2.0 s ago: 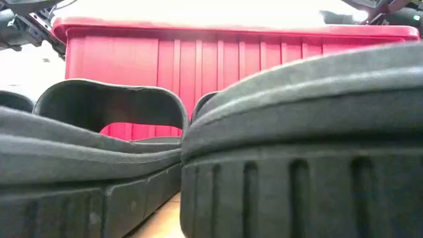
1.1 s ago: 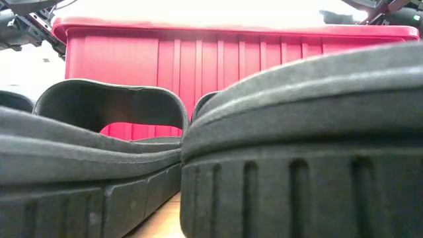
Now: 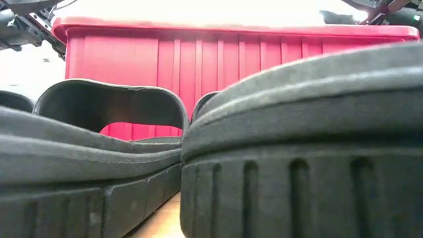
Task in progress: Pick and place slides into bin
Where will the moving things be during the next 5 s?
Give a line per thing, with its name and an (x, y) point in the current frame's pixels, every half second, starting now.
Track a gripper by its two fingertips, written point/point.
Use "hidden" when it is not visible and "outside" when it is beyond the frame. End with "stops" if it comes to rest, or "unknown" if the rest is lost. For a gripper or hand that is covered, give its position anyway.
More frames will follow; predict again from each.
left gripper: (63, 0)/(20, 7) (63, 0)/(20, 7) (66, 1)/(22, 7) (74, 2)/(28, 8) (79, 1)/(38, 2) outside outside outside outside outside outside

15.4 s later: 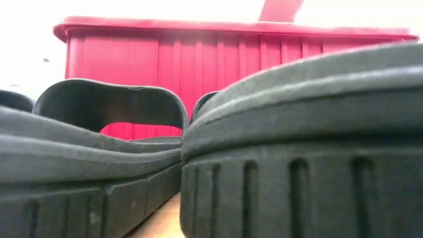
right gripper: outside outside outside (278, 56)/(288, 56) (280, 73)/(290, 73) (282, 87)/(292, 87) (284, 99)/(294, 99) (285, 104)/(295, 104) (288, 106)/(297, 106) (284, 106)/(304, 106) (279, 105)/(309, 105)

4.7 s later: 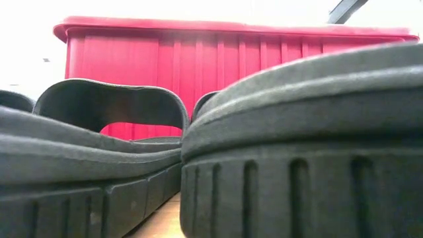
right gripper: (281, 106)/(307, 106) (278, 104)/(311, 104) (279, 89)/(312, 89) (282, 70)/(315, 70) (286, 38)/(322, 37) (293, 7)/(327, 0) outside outside outside outside outside

